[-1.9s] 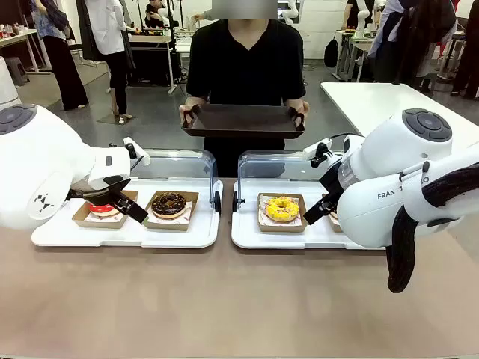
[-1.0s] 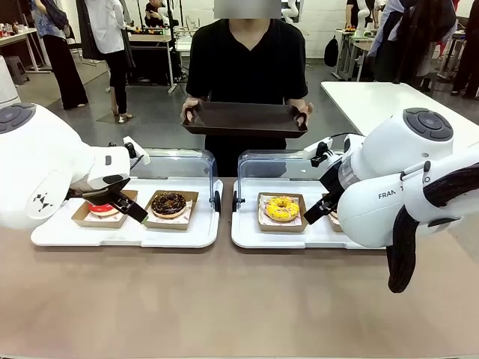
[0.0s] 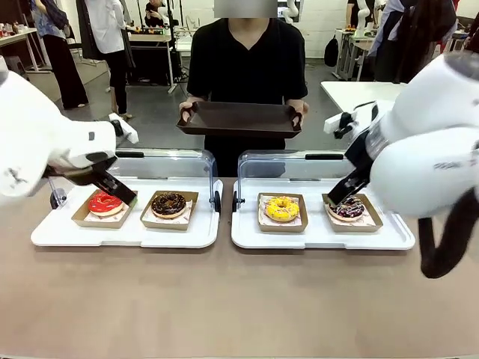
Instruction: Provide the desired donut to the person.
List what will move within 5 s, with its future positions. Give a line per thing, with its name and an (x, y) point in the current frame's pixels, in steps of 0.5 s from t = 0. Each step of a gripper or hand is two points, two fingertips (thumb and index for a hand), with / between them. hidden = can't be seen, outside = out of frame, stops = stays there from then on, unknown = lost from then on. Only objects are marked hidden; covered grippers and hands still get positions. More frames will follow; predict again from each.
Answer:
dark brown serving tray: (239, 120) (239, 119) (239, 119) (239, 119) (238, 118) (238, 117) (238, 118) (238, 118) (236, 117) (235, 115) (231, 115)
hand on the right: (290, 105)/(296, 123) (290, 105)/(295, 121) (290, 105)/(295, 121) (290, 105)/(295, 121) (290, 105)/(294, 120) (291, 105)/(294, 120) (291, 106)/(293, 120) (303, 101)/(306, 113) (333, 87)/(338, 94) (352, 103)/(359, 108) (350, 119)/(357, 140)
robot's left gripper: (133, 204)/(108, 187) (99, 163)/(71, 141) (95, 158)/(66, 136) (83, 152)/(65, 139) (19, 124)/(23, 120) outside outside outside stops
robot's right gripper: (361, 185)/(333, 203) (394, 152)/(362, 173) (397, 147)/(364, 169) (393, 144)/(370, 158) (424, 126)/(426, 126) outside outside outside stops

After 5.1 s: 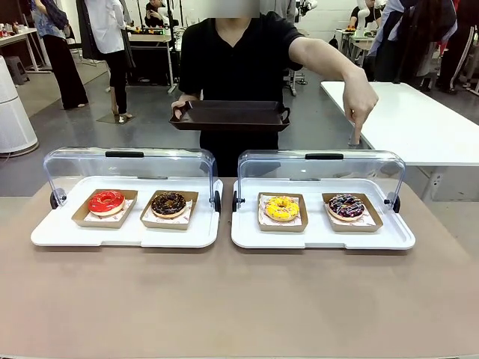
dark brown serving tray: (230, 115) (226, 117) (230, 118) (234, 119) (238, 120) stops
hand on the left: (183, 104)/(178, 117) (179, 105)/(174, 118) (182, 105)/(177, 119) (186, 106)/(180, 120) (190, 106)/(185, 119) stops
robot's right gripper: outside outside outside outside (476, 142)/outside (396, 163)/(408, 189) (375, 192)/(387, 218) (374, 192)/(386, 218) (377, 192)/(389, 218) (377, 211)/(388, 236) (372, 208)/(381, 232)

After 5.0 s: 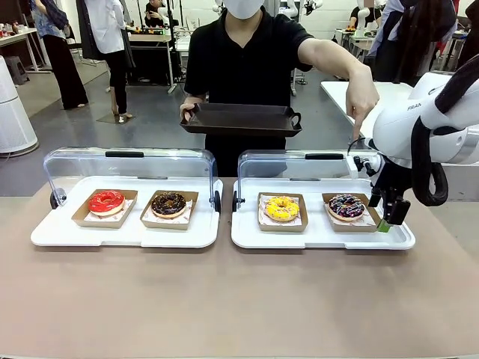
purple drizzled donut in paper box: (351, 212) (351, 212) (351, 212) (351, 212) (351, 212) (351, 212) (352, 212) (357, 209) (362, 205) (368, 183) (374, 148)
hand on the right: (350, 117)/(355, 144) (350, 117)/(355, 144) (350, 117)/(354, 144) (350, 117)/(354, 144) (350, 117)/(354, 144) (351, 117)/(356, 143) (351, 116)/(356, 142) (336, 101)/(345, 116) (322, 86)/(335, 90) (311, 87)/(323, 90) (302, 98)/(310, 107)
robot's right gripper: (372, 208)/(381, 232) (371, 210)/(380, 233) (369, 214)/(379, 237) (369, 215)/(377, 237) (370, 216)/(379, 238) (372, 228)/(374, 234) (370, 230)/(372, 234) (371, 231)/(371, 232) (375, 220)/(375, 220) (405, 193)/(405, 194) (410, 134)/(411, 135)

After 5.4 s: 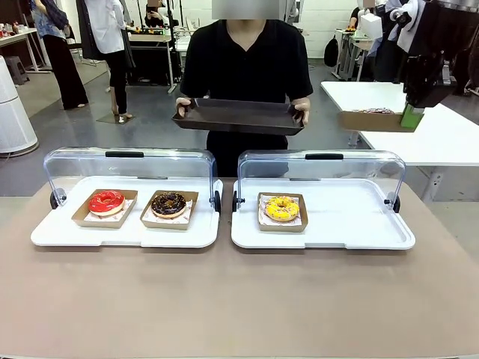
purple drizzled donut in paper box: (379, 120) (381, 119) (381, 120) (381, 120) (376, 116) (325, 92) (288, 92) (274, 108) (272, 119) (271, 126) (270, 130)
dark brown serving tray: (239, 117) (235, 121) (233, 132) (231, 134) (233, 134) (235, 133) (236, 132) (235, 132) (234, 132) stops
hand on the left: (189, 102)/(182, 114) (174, 106)/(167, 119) (165, 118)/(158, 132) (162, 119)/(157, 135) (163, 118)/(159, 135) (164, 115)/(161, 133) (165, 114)/(162, 132) (165, 114)/(161, 132) (165, 114)/(160, 132) (163, 115)/(160, 133) (162, 117)/(158, 135)
hand on the right: (296, 107)/(300, 120) (299, 111)/(304, 126) (302, 118)/(308, 136) (302, 119)/(307, 137) (304, 118)/(308, 137) (306, 118)/(310, 136) (307, 116)/(311, 135) (307, 116)/(311, 135) (306, 116)/(309, 135) stops
robot's right gripper: (406, 125)/(407, 125) (408, 124)/(408, 124) (408, 124)/(408, 125) (408, 124)/(408, 125) (407, 123)/(407, 124) (350, 94)/(350, 94) (303, 97)/(303, 98) (293, 112)/(293, 113) (289, 128)/(289, 128) (289, 127)/(292, 138) (290, 122)/(294, 138)

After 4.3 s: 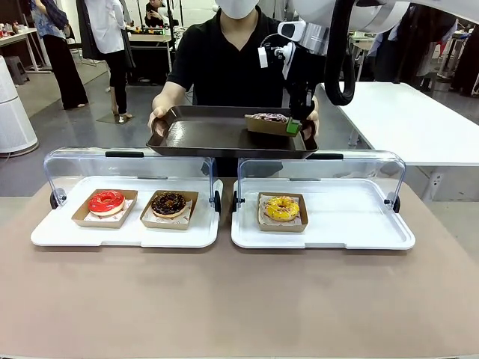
purple drizzled donut in paper box: (272, 124) (271, 128) (270, 132) (268, 130) (266, 127) (269, 114) (273, 115) stops
dark brown serving tray: (233, 132) (232, 133) (231, 134) (229, 133) (228, 130) (234, 116) (241, 117) stops
hand on the left: (164, 114)/(160, 132) (162, 116)/(159, 134) (161, 118)/(157, 136) (160, 117)/(156, 134) (159, 114)/(156, 132) (174, 101)/(171, 116) (184, 103)/(182, 118) (191, 105)/(189, 120) stops
hand on the right: (305, 116)/(308, 135) (304, 118)/(306, 136) (303, 119)/(305, 137) (300, 117)/(303, 135) (298, 113)/(300, 132) (294, 103)/(299, 119) stops
robot's right gripper: (290, 131)/(290, 132) (289, 130)/(291, 137) (289, 122)/(294, 138) (292, 120)/(298, 137) (371, 122)/(386, 141) (429, 151)/(445, 177) (428, 152)/(444, 178) (428, 152)/(444, 178) (428, 152)/(444, 178) (433, 158)/(455, 182) (463, 133)/outside

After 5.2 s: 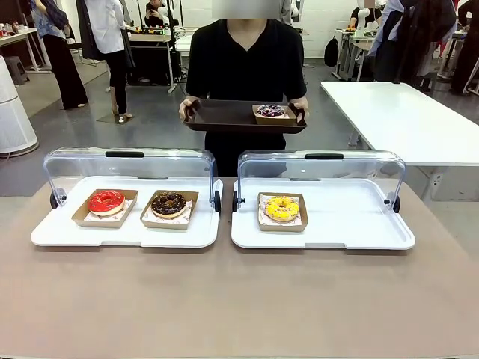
purple drizzled donut in paper box: (273, 114) (274, 115) (275, 116) (272, 116) (269, 115) (265, 115) (259, 117) (258, 117) (263, 116) (269, 117) (270, 116)
dark brown serving tray: (245, 117) (245, 117) (245, 118) (242, 118) (240, 117) (236, 117) (231, 119) (230, 120) (234, 119) (240, 119) (242, 117)
hand on the left: (191, 103)/(189, 117) (191, 103)/(189, 118) (186, 101)/(185, 119) (163, 100)/(165, 111) (163, 115)/(162, 135) (167, 123)/(165, 151) (163, 124)/(161, 151) (161, 124)/(159, 151) (164, 123)/(161, 150) (168, 123)/(165, 150) (170, 121)/(166, 147)
hand on the right: (295, 105)/(299, 119) (296, 107)/(299, 120) (297, 108)/(300, 122) (295, 108)/(298, 121) (292, 107)/(295, 120) (287, 106)/(291, 119) (281, 107)/(285, 121) (281, 107)/(284, 121) (287, 106)/(290, 120) (291, 108)/(295, 121) (293, 106)/(296, 120)
robot's left gripper: outside outside outside outside outside outside outside (15, 146)/(24, 129) (70, 202)/(84, 178) (101, 217)/(114, 192) (107, 220)/(121, 195)

